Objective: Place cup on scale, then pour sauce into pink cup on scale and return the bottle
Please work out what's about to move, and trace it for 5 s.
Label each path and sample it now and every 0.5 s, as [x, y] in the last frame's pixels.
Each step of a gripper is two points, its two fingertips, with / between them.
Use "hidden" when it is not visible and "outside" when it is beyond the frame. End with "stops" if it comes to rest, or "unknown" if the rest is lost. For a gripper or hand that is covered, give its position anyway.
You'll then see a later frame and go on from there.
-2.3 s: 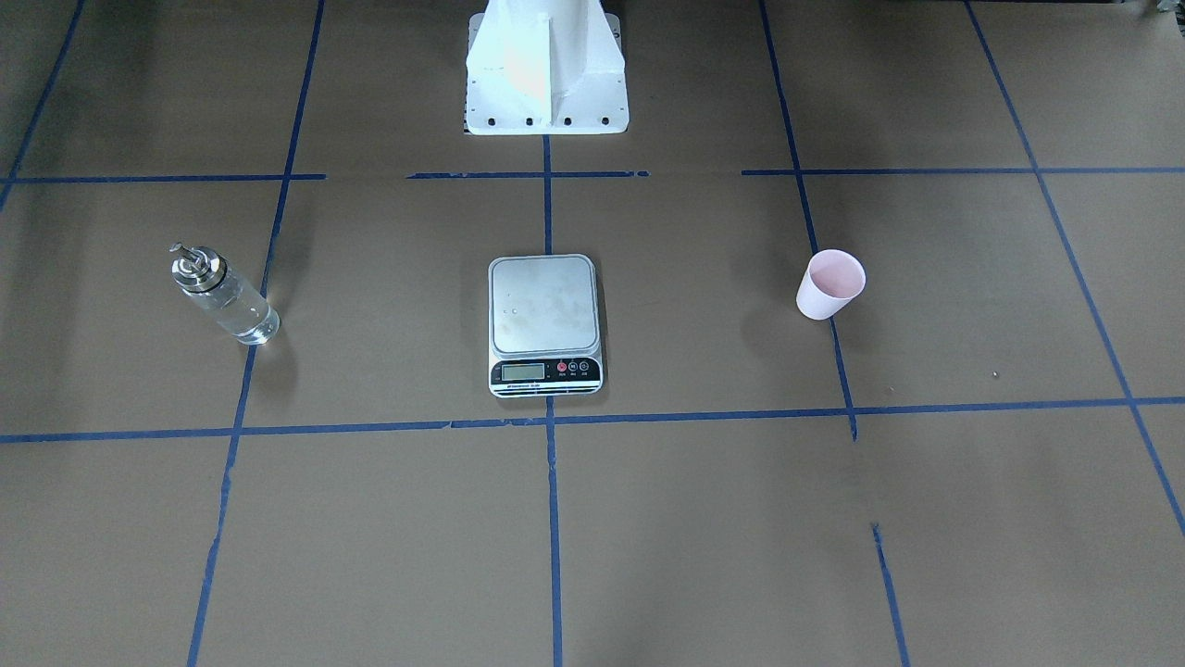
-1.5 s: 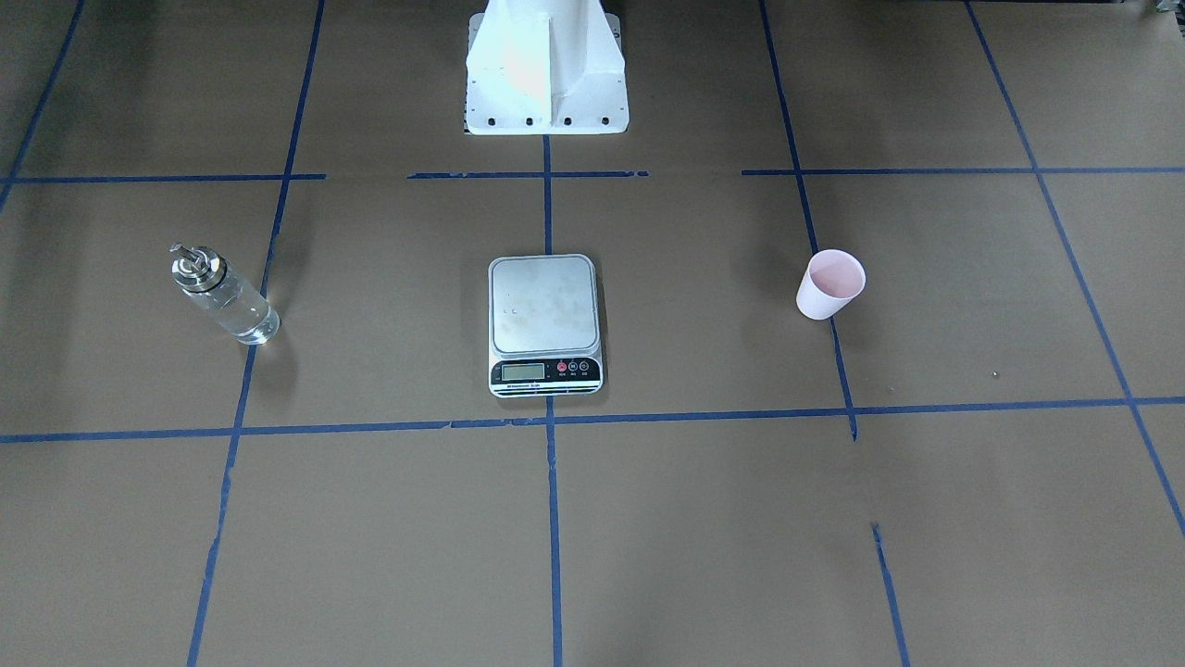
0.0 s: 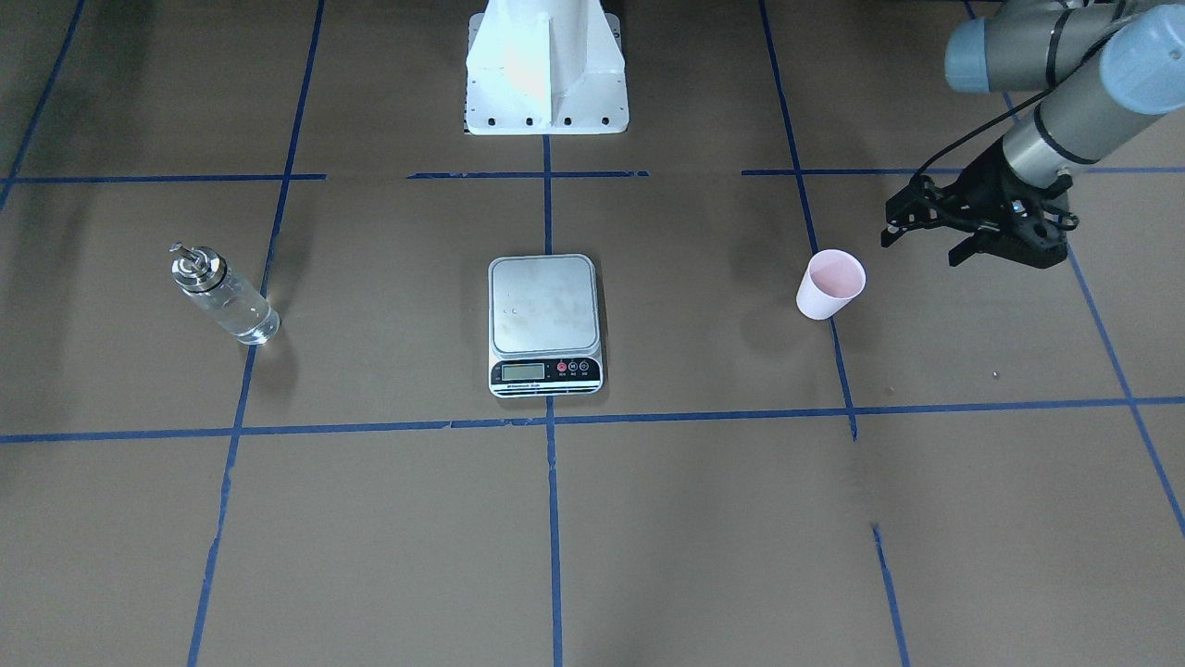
pink cup: [829, 285] [829, 285] [829, 285] [810, 283] [738, 274] [674, 266] [615, 276] [557, 285] [536, 289] stops
robot's left gripper: [940, 265]/[876, 249] [907, 283]/[846, 269] [890, 283]/[836, 269] [870, 284]/[837, 276] [817, 283]/[815, 283] [657, 262]/[655, 261] [567, 280]/[564, 280] [562, 284]/[560, 284] [565, 284]/[563, 284] [580, 279]/[560, 279] [592, 246]/[562, 243]

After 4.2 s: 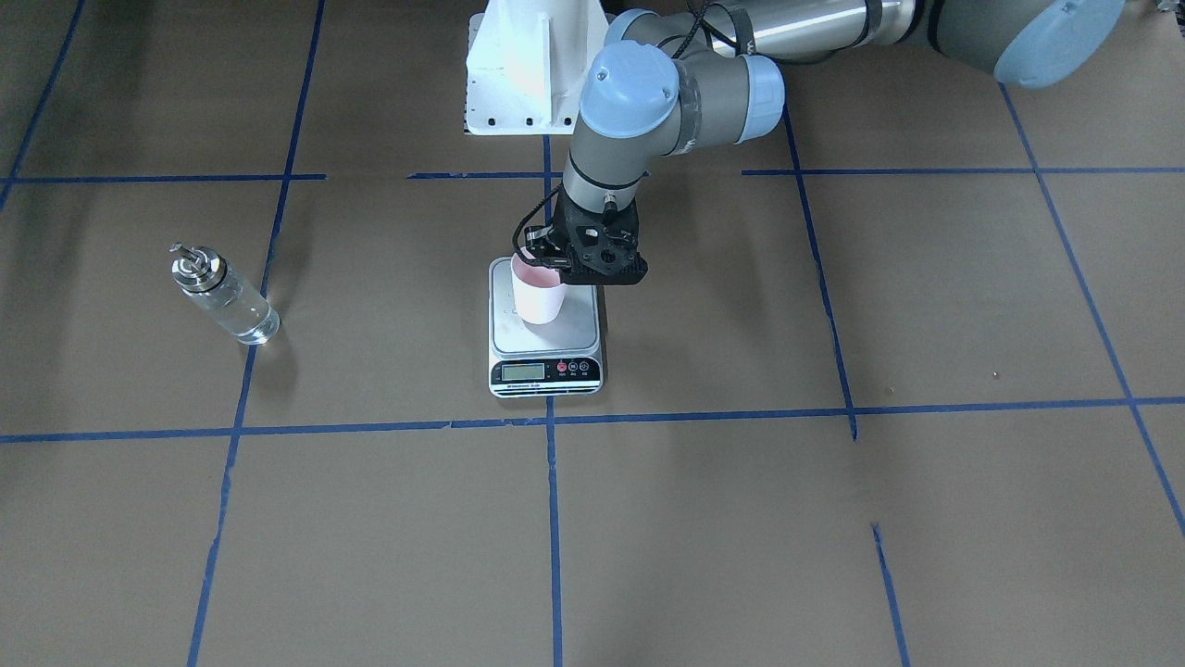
robot's left gripper: [570, 284]/[563, 284] [582, 266]/[556, 265] [603, 241]/[572, 238] [624, 255]/[593, 252] [647, 264]/[616, 261] [698, 273]/[667, 271] [725, 277]/[691, 275] [737, 277]/[703, 275] [744, 279]/[711, 277] stops
robot's right gripper: outside outside outside [124, 224]/[66, 250] [220, 185]/[161, 206] [260, 222]/[196, 232] [262, 248]/[196, 252] [249, 272]/[180, 272] [256, 286]/[187, 285] [266, 294]/[197, 293] [269, 303]/[200, 301]

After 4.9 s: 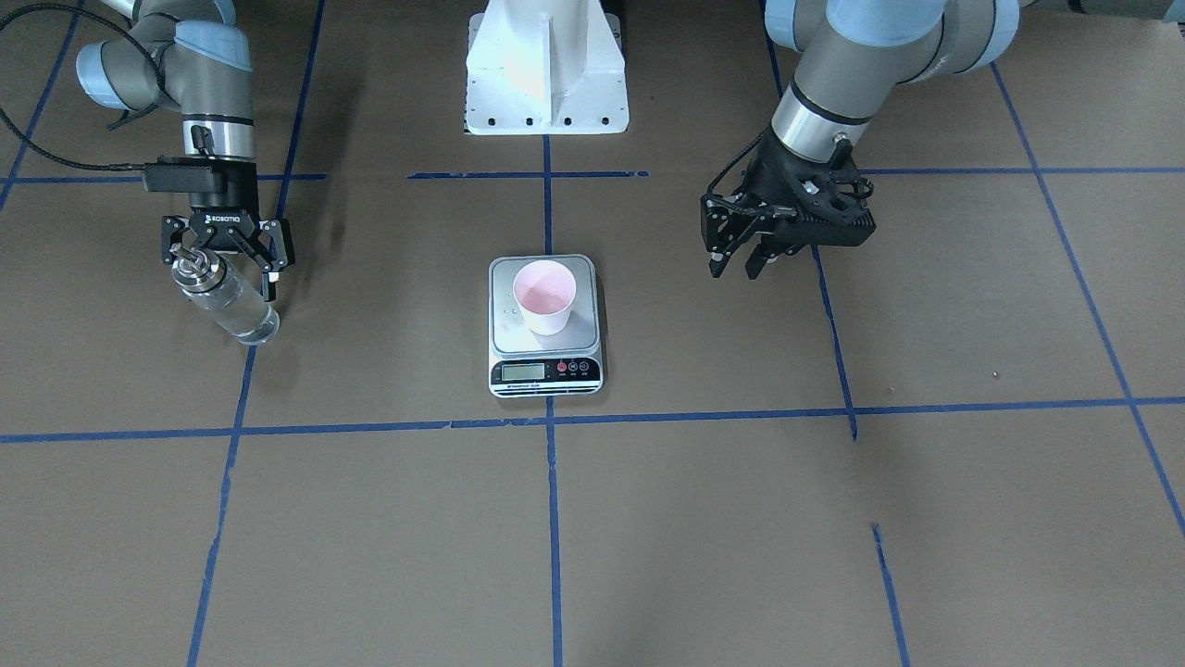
clear glass bottle with metal spout: [228, 296] [228, 296] [228, 296] [228, 296] [239, 295] [250, 293] [261, 291] [295, 286] [329, 281] [358, 285] [386, 290]
robot's left gripper: [746, 279]/[712, 277] [748, 279]/[713, 278] [748, 280]/[714, 279] [751, 281]/[717, 280] [752, 281]/[718, 280] [752, 281]/[718, 280] [752, 281]/[718, 280] [752, 282]/[718, 281] [752, 282]/[718, 281] [752, 281]/[717, 279] [793, 297]/[757, 293]
robot's right gripper: [267, 302]/[198, 301] [274, 305]/[205, 304] [271, 308]/[204, 306] [268, 310]/[202, 308] [262, 314]/[206, 313] [270, 315]/[220, 314] [302, 309]/[251, 310] [322, 302]/[267, 304] [358, 297]/[302, 301] [391, 304]/[337, 305] [403, 307]/[356, 303]

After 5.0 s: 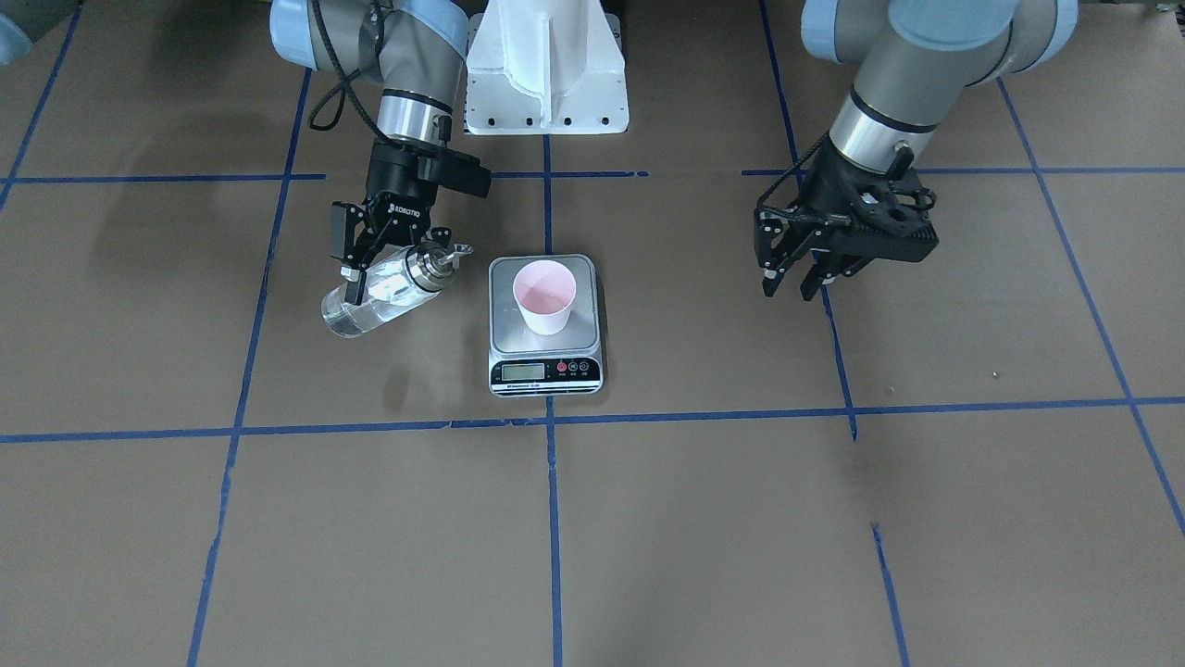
clear glass bottle with metal spout: [389, 291] [401, 298] [413, 304] [416, 305] [417, 305] [418, 304] [416, 304] [414, 302] [412, 300] [411, 298] [334, 293]
robot's left gripper: [801, 299]/[765, 296] [857, 311]/[820, 307] stops
robot's right gripper: [402, 308]/[356, 303] [398, 314]/[368, 309] [410, 321]/[392, 317] [411, 324]/[401, 320] [406, 322]/[406, 318] [405, 321]/[408, 316] [403, 322]/[405, 316] [404, 320]/[397, 312] [418, 318]/[386, 307] [428, 321]/[379, 313] [373, 326]/[319, 320]

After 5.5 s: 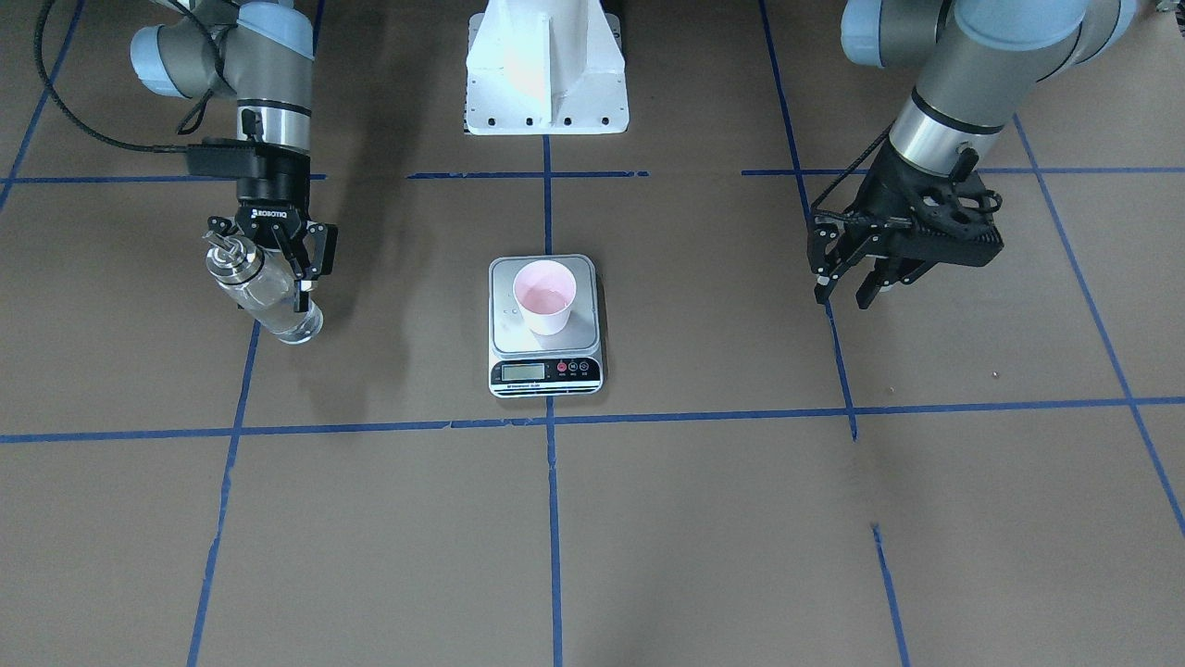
clear glass bottle with metal spout: [265, 289] [248, 299] [245, 304] stops
robot's left gripper: [857, 308]/[818, 303] [861, 304]/[822, 299] [861, 303]/[822, 298] [861, 301]/[820, 295] [861, 300]/[820, 295] [861, 300]/[820, 295] [861, 298]/[819, 293] [860, 296]/[818, 291] [866, 298]/[824, 292] [905, 311]/[864, 303] [1111, 359]/[1065, 348]
robot's right gripper: [303, 313]/[253, 309] [277, 322]/[230, 318] [272, 328]/[225, 322] [272, 330]/[225, 324] [273, 333]/[226, 327] [282, 328]/[218, 320] [296, 307]/[231, 301] [273, 263]/[208, 260] [209, 242]/[140, 242] [109, 269]/[29, 270] outside

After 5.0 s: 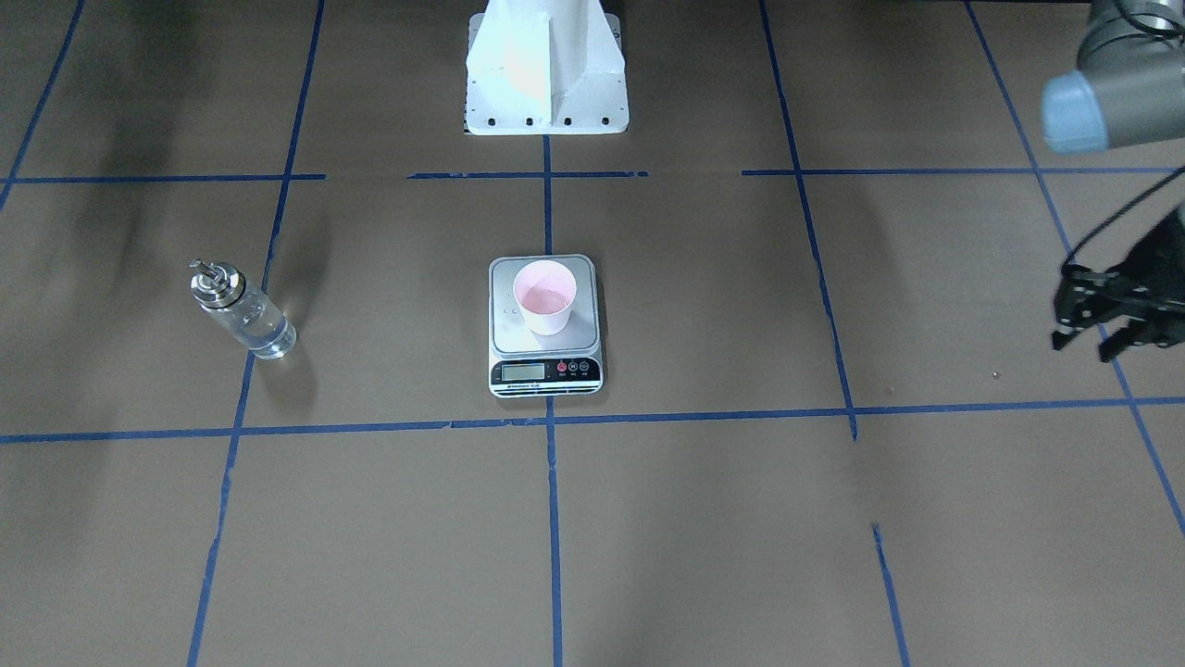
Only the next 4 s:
robot's left gripper: [1135, 362]/[1089, 351] outside outside outside outside outside outside outside outside

